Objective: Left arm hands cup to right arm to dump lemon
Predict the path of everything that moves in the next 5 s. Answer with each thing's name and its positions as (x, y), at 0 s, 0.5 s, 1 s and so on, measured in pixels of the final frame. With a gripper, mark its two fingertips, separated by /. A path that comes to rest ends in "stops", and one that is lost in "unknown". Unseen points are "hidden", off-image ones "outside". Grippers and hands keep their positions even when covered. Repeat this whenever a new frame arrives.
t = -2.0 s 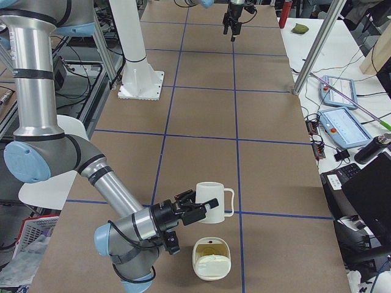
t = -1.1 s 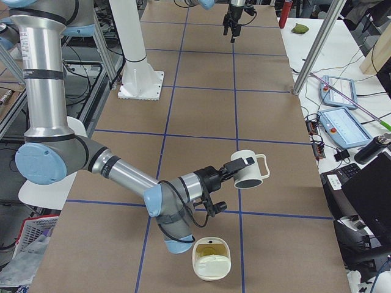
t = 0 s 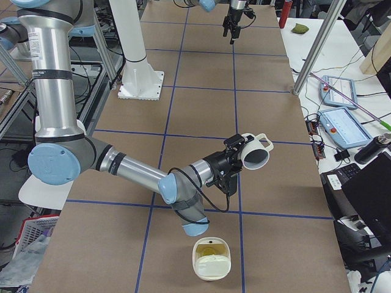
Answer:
white mug: (255, 151) (252, 157) (254, 154) (267, 138) (279, 121) (278, 106) (255, 94) (232, 82) (223, 76) (221, 73) (219, 71)
robot's left gripper: (225, 40)/(232, 47) (225, 40)/(231, 46) (225, 40)/(231, 46) (226, 36)/(233, 43) (229, 32)/(236, 38) (231, 30)/(238, 36) (231, 29)/(238, 35) (231, 30)/(237, 35) (228, 36)/(234, 42) (229, 43)/(234, 49) (225, 51)/(229, 57)
robot's right gripper: (254, 138)/(252, 156) (246, 143)/(249, 164) (255, 144)/(259, 166) (280, 122)/(282, 145) (283, 117)/(285, 137) (272, 103)/(276, 119) (244, 92)/(250, 105) (225, 83)/(230, 93) (220, 74)/(225, 83) (218, 71)/(223, 81) (217, 71)/(222, 80)

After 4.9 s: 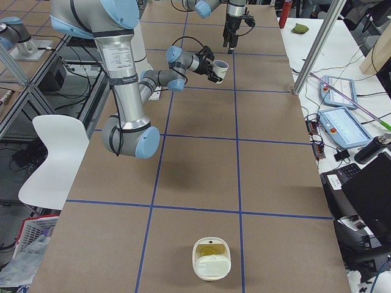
robot's left gripper: (226, 50)/(230, 56) (223, 56)/(226, 62) (221, 58)/(224, 63) (221, 60)/(224, 65) (221, 61)/(223, 65) stops

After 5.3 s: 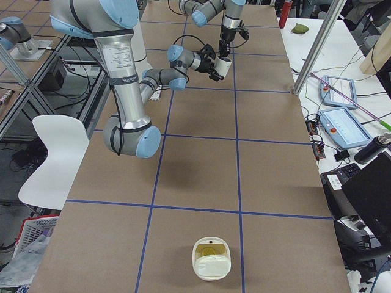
white mug: (223, 67) (224, 66) (227, 63) (231, 59) (236, 53) (240, 44) (240, 37) (233, 33) (225, 29) (222, 29) (220, 31)
robot's left gripper: (221, 64)/(221, 64) (222, 63)/(222, 64) (225, 60)/(226, 61) (230, 55)/(231, 56) (237, 50)/(237, 50) (242, 44)/(242, 44) (241, 32)/(241, 33) (233, 24)/(233, 25) (224, 23)/(224, 24) (223, 29)/(223, 29) (220, 31)/(220, 31)
robot's right gripper: (218, 68)/(224, 79) (218, 69)/(224, 79) (218, 69)/(224, 79) (218, 69)/(224, 79) (221, 70)/(226, 80) (235, 78)/(242, 88) (247, 96)/(254, 108) (245, 113)/(253, 127) (239, 123)/(246, 139) (237, 126)/(243, 142) (237, 126)/(243, 142)

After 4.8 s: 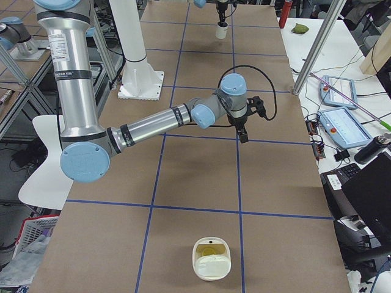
robot's left gripper: (222, 30)/(222, 30) (219, 31)/(219, 31) (216, 32)/(217, 33) (215, 32)/(216, 35) (213, 27)/(215, 32) (221, 12)/(220, 18) (224, 2)/(222, 8) (221, 1)/(220, 7) (220, 0)/(220, 6) stops
robot's right gripper: (237, 126)/(243, 142) (237, 126)/(243, 142) (236, 126)/(243, 142) (236, 126)/(243, 142) (236, 128)/(242, 144) (235, 138)/(242, 154) (227, 160)/(236, 178) (208, 185)/(214, 207) (194, 201)/(197, 224) (199, 201)/(201, 224) (206, 195)/(207, 218)

